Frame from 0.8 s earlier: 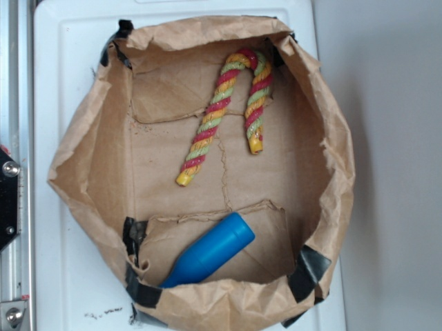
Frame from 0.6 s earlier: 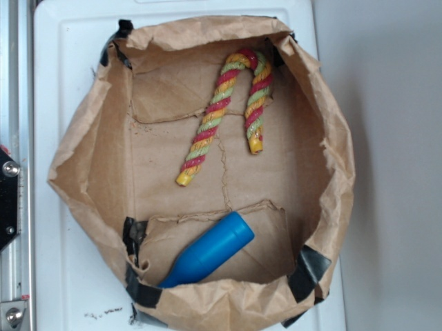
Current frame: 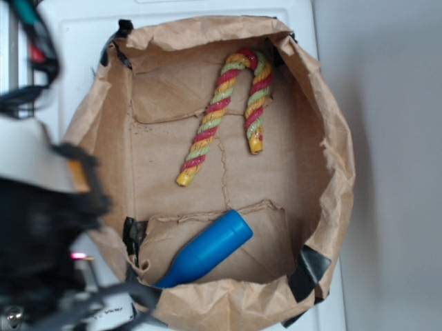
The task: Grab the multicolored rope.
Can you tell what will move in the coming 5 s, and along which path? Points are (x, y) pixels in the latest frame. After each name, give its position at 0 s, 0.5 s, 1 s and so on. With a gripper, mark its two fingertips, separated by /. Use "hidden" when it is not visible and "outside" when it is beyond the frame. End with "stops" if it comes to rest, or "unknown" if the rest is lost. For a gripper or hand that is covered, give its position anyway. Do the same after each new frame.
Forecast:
multicolored rope: (229, 110) (229, 110) (229, 110) (229, 110) (229, 110) (229, 110) (229, 110) (231, 110) (240, 111) (232, 113) (216, 114)
robot gripper: (93, 303)/(45, 231) (177, 250)/(140, 179) (228, 213)/(197, 144) (232, 203)/(201, 133) (241, 201)/(210, 137) (237, 216)/(209, 160) (239, 192)/(209, 137) (243, 163)/(210, 108) (249, 160)/(218, 111) (232, 157)/(208, 117) (206, 153)/(188, 120)

